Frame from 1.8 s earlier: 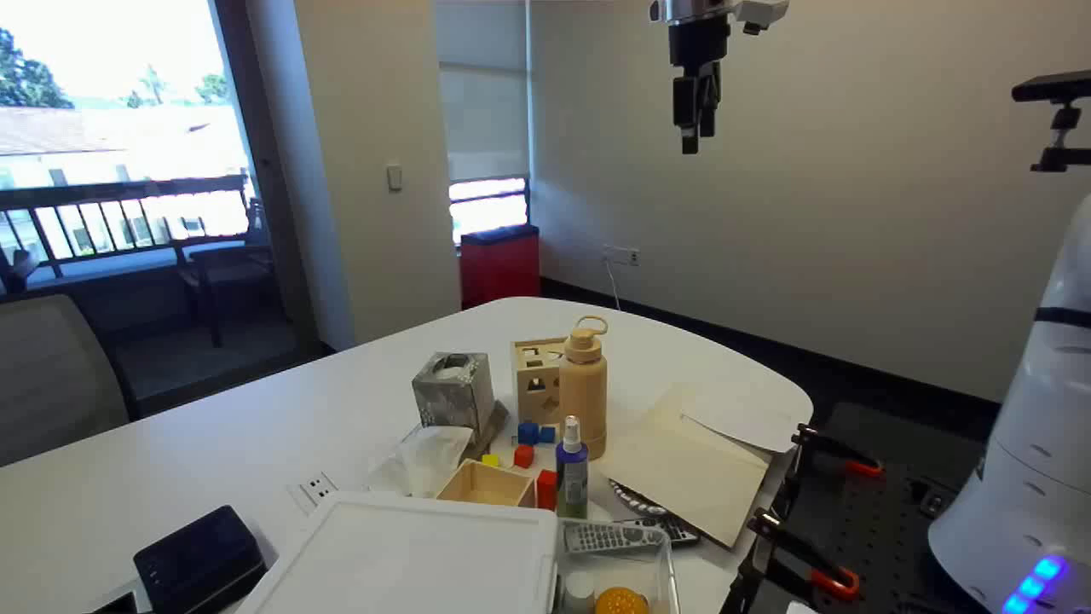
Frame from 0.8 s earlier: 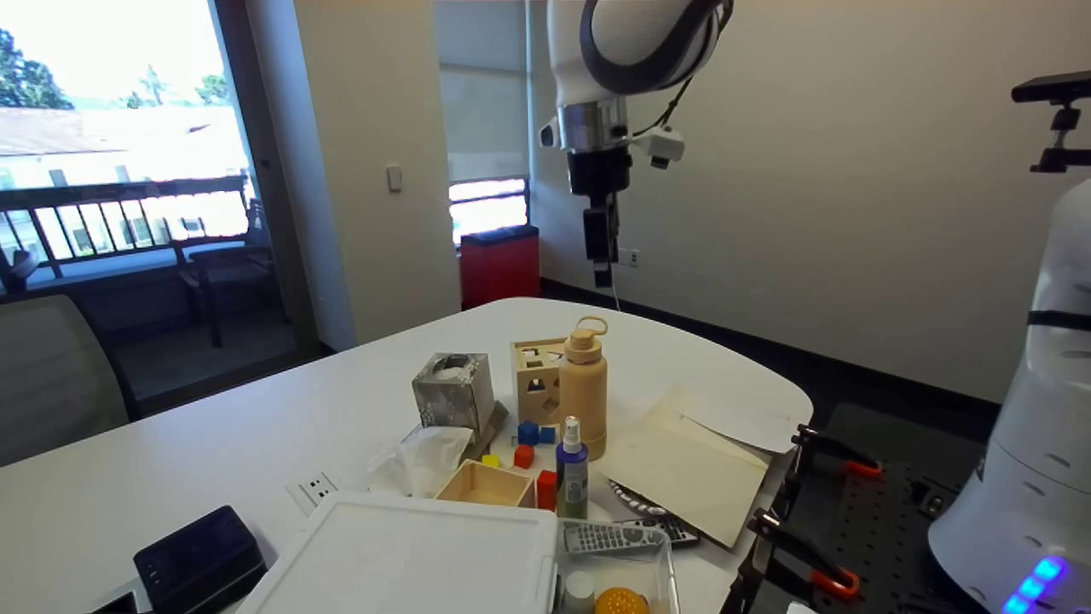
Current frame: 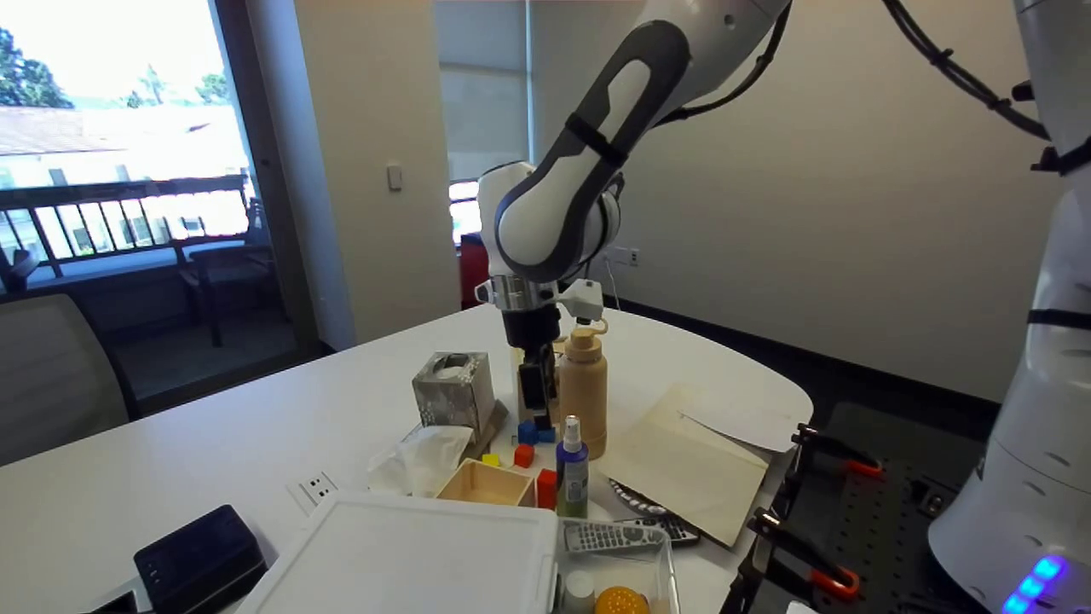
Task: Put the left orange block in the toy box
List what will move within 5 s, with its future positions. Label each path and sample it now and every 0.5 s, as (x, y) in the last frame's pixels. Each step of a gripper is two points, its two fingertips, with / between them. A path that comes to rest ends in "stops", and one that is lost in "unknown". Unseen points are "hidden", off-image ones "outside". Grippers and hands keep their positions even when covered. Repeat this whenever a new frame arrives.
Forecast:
gripper: (548, 399)/(544, 428) (530, 409)/(520, 435) (536, 443)/(525, 469) (537, 455)/(527, 483) (539, 452)/(529, 480) (538, 455)/(528, 485) (533, 456)/(525, 487) (534, 464)/(527, 495) (542, 461)/(534, 493) (549, 463)/(542, 496) (550, 469)/(543, 502)

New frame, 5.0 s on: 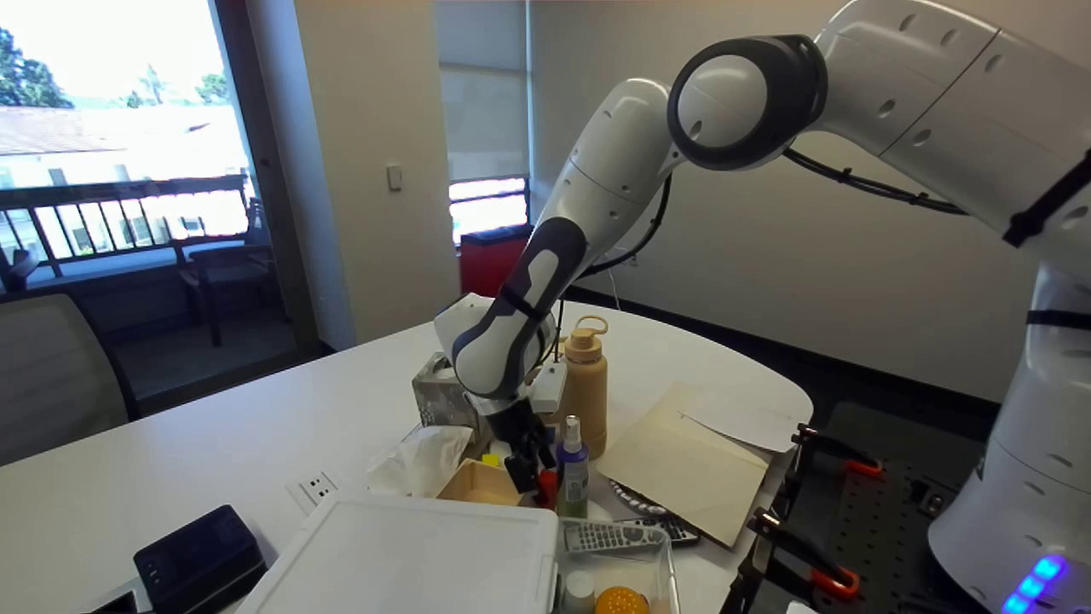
tall orange block: (547, 489) (544, 486) (540, 477) (525, 432) (512, 378) (515, 339) (524, 338) (530, 339) (532, 342) (535, 346) (535, 351)
gripper: (550, 469)/(543, 502) (550, 480)/(546, 500) (541, 472)/(538, 484) (526, 425)/(523, 437) (510, 371)/(508, 381) (515, 327)/(514, 336) (527, 321)/(526, 329) (530, 335)/(529, 343) (531, 338)/(531, 346) (533, 341)/(534, 348) (532, 347)/(535, 354)

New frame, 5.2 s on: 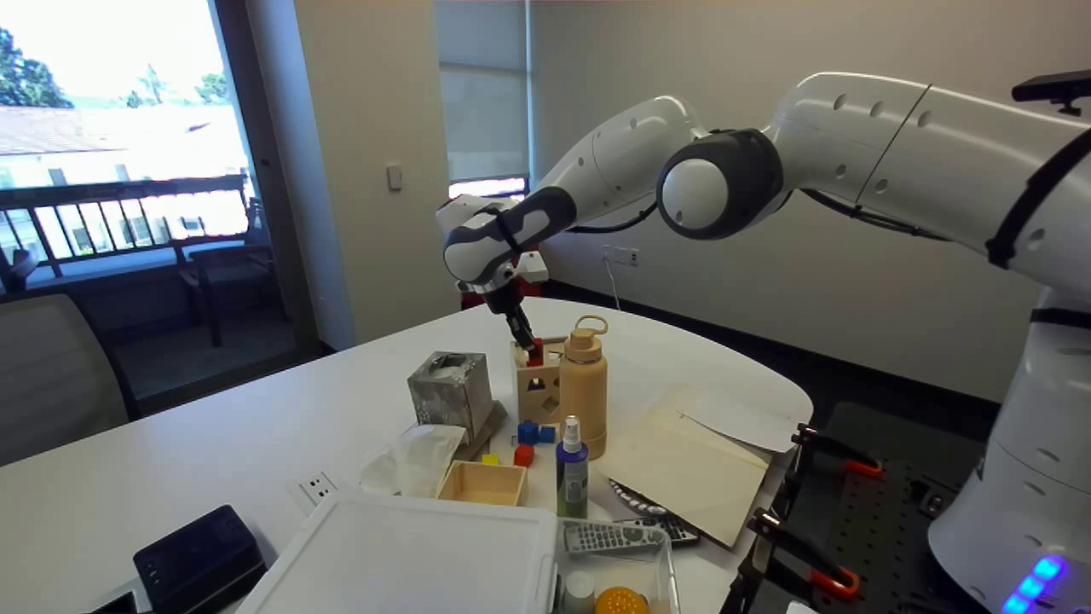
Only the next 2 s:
gripper: (533, 350)/(535, 357) (533, 351)/(535, 358) (528, 341)/(532, 357) (520, 320)/(522, 338) (514, 273)/(508, 287)

